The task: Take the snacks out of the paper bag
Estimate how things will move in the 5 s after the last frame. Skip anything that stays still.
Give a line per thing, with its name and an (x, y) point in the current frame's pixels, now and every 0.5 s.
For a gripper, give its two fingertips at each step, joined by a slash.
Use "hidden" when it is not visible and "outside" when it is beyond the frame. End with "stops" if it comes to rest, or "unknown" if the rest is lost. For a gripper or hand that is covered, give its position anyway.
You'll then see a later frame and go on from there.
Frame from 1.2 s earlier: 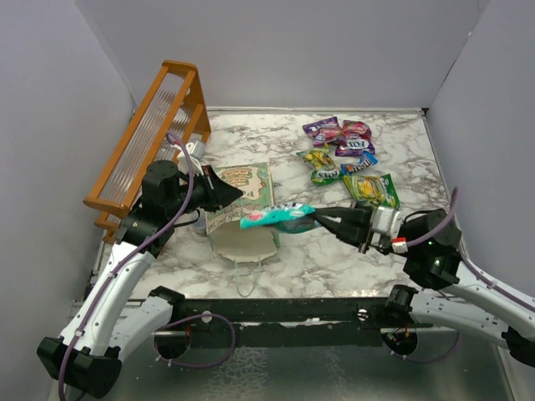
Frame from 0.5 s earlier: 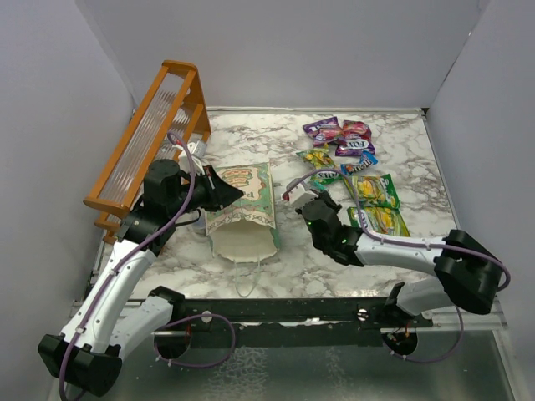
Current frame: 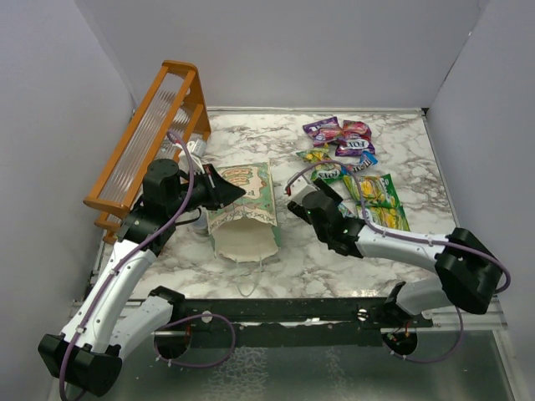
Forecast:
green printed paper bag: (242, 212) (243, 212) (243, 212) (243, 212) (243, 209) (243, 202) (244, 196) (241, 195) (232, 195) (232, 191) (234, 186)
robot's right gripper: (308, 201)/(324, 188) (286, 215)/(300, 193) (275, 287)/(266, 256) (240, 272)/(238, 249) (246, 233)/(247, 216) (242, 215)/(245, 195) (239, 214)/(242, 194) (233, 207)/(238, 185) (224, 198)/(229, 179) (221, 191)/(225, 172) (224, 179)/(227, 167)

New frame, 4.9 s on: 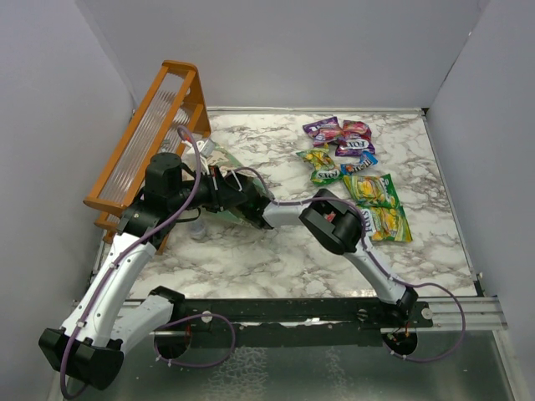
green printed paper bag: (234, 185) (237, 187) (240, 188) (243, 189) (246, 194) (263, 202) (283, 220) (270, 220) (257, 220) stops
small red snack packet: hidden hidden hidden hidden (276, 213) (327, 194) (340, 183) (331, 177) (324, 174) hidden (339, 194)
robot's left gripper: (248, 197)/(248, 197) (245, 198)/(245, 198) (244, 203)/(244, 203) (246, 197)/(246, 197) (253, 185)/(253, 185) (269, 135)/(269, 135) (262, 168)/(262, 168) (246, 183)/(246, 183) (228, 179)/(242, 178) (204, 175)/(231, 174) (176, 157)/(208, 159)
robot's right gripper: (222, 182)/(226, 167) (232, 174)/(233, 172) (243, 185)/(244, 183) (252, 208)/(253, 205) (277, 217)/(278, 214) (328, 198)/(330, 195) (343, 187)/(346, 186) (327, 169)/(330, 167) (326, 177)/(329, 176) (341, 188)/(344, 188) (323, 176)/(353, 176)

